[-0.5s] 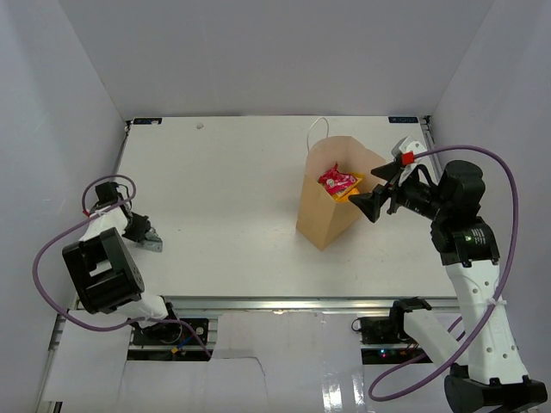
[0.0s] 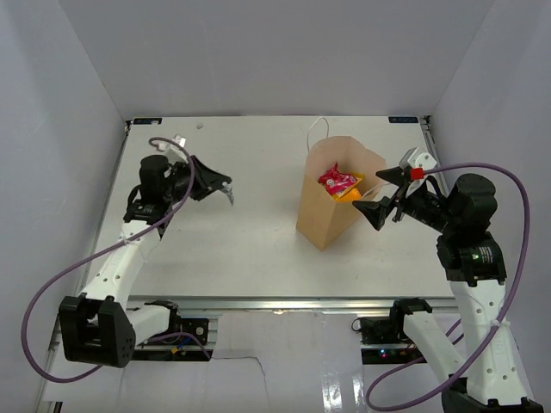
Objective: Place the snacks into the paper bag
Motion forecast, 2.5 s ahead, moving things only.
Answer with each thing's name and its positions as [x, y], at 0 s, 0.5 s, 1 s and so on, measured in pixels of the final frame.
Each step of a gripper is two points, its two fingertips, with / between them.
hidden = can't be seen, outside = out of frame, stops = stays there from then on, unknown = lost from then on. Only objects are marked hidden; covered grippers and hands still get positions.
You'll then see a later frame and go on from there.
silver-blue snack packet: [228, 193] [330, 176] [342, 190] [339, 195] stops
robot's left gripper: [226, 181]/[229, 179] [334, 164]/[338, 165] [334, 156]/[359, 162] [231, 174]/[261, 184] [191, 210]/[222, 216] [190, 212]/[222, 219]
robot's right gripper: [353, 200]/[375, 173] [360, 196]/[385, 170] [366, 193]/[395, 171] [402, 176]/[439, 170] [399, 217]/[432, 216] [398, 216]/[430, 215]

